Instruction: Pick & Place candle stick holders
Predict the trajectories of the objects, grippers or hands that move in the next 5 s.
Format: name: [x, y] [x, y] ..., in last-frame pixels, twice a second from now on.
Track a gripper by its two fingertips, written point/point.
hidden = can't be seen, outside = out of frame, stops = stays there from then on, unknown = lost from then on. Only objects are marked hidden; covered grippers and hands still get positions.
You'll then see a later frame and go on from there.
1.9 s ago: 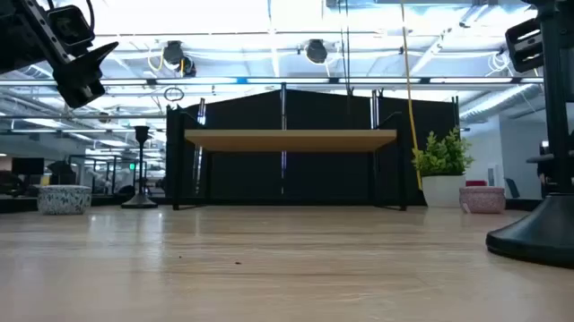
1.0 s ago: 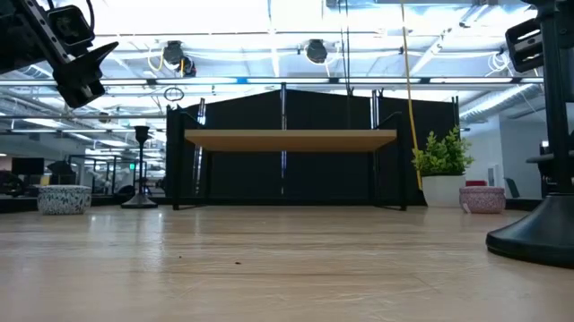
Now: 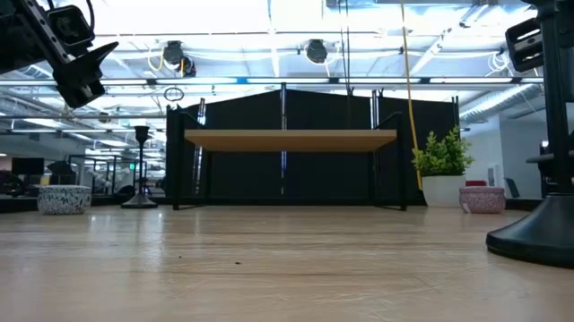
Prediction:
robot's left gripper: [115, 42]/outside [118, 41]/outside [137, 26]/outside [163, 30]/outside [126, 93]/[147, 67] [84, 119]/[115, 108] [79, 134]/[110, 138] [62, 150]/[97, 157] [53, 172]/[97, 178] [44, 188]/[94, 192] [45, 206]/[97, 206]

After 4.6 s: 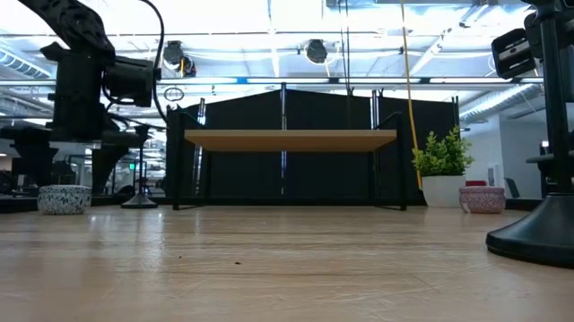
white leaf-patterned candle tin: [64, 199] [64, 199] [64, 199] [64, 199] [59, 199] [31, 200] hidden hidden hidden hidden hidden
robot's left gripper: [42, 193]/[93, 196] [43, 207]/[95, 207] [43, 207]/[93, 207] [46, 206]/[93, 207] [33, 205]/[83, 208] [43, 205]/[76, 208] [46, 206]/[71, 208] [37, 193]/[69, 185] outside outside outside

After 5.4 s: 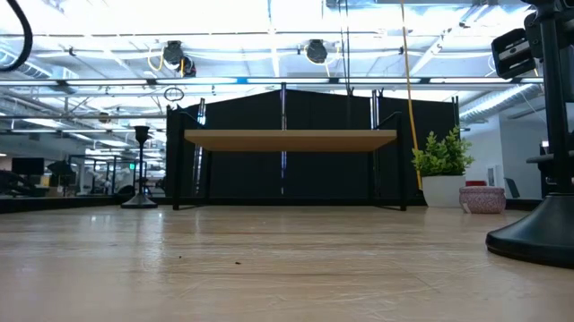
robot's left gripper: outside outside outside outside outside outside outside outside outside outside/[30, 171] outside/[23, 191]

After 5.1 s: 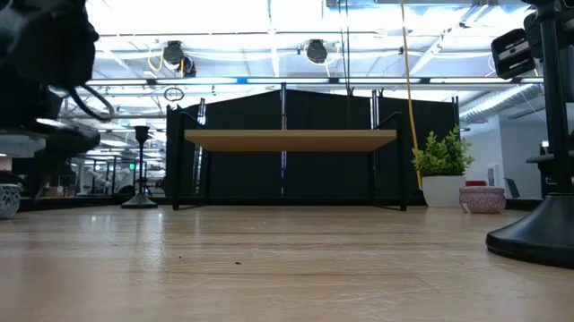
white leaf-patterned candle tin: [4, 201] [13, 201] [16, 201] [17, 201] [23, 201] [33, 201] [42, 201] [36, 203] [19, 206] [9, 208] [9, 208]
robot's left gripper: outside/[26, 198] outside/[44, 213] outside/[62, 219] outside/[47, 225] outside/[48, 225] outside/[58, 223] [15, 217]/[75, 220] [52, 216]/[100, 213] [68, 202]/[106, 195] [43, 147]/[70, 127] [22, 145]/[49, 121]

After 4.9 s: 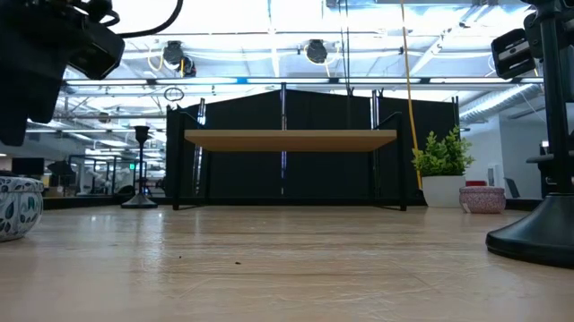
white leaf-patterned candle tin: [9, 208] [9, 208] [13, 209] [17, 210] [18, 210] [20, 211] [22, 211] stops
robot's left gripper: [22, 144]/[47, 122] [7, 138]/[57, 83] outside/[25, 123] outside outside/[21, 147] outside/[26, 138] [1, 186]/[41, 144] outside/[41, 141] [18, 178]/[56, 120] [0, 181]/[43, 124] outside/[42, 133]

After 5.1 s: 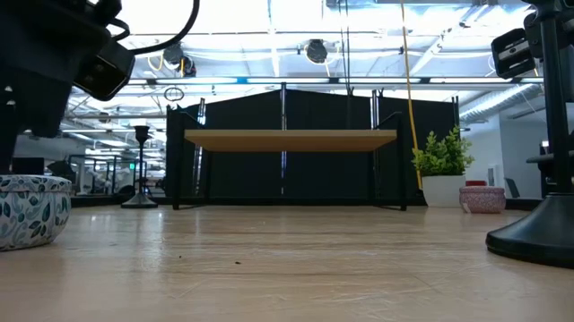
white leaf-patterned candle tin: [25, 212] [14, 212] [7, 210] [7, 210] [4, 210] [4, 210] hidden hidden hidden hidden hidden
robot's left gripper: [4, 184]/[52, 134] outside/[19, 226] outside outside outside outside/[4, 243] outside/[11, 237] outside outside outside outside

